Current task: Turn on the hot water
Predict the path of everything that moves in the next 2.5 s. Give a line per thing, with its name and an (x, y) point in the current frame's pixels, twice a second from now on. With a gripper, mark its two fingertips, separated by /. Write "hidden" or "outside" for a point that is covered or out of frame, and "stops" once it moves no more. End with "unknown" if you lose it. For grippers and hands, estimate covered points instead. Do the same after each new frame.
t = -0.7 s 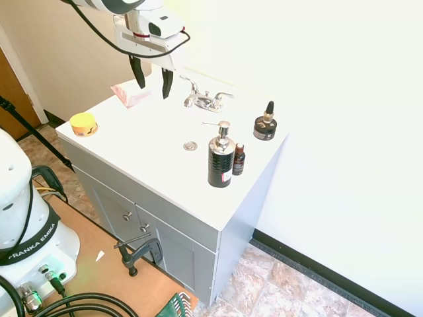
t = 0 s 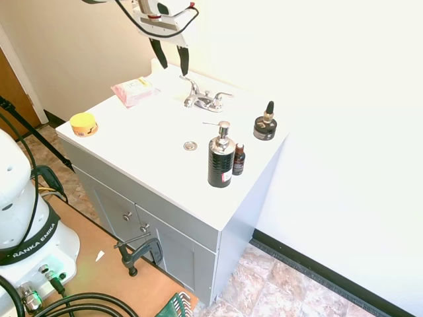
white robot gripper with black fingers: (165, 68)/(184, 75) (183, 62)/(200, 66) (186, 66)/(202, 69) (185, 74)/(200, 77) (182, 81)/(197, 84) (179, 90)/(195, 92)

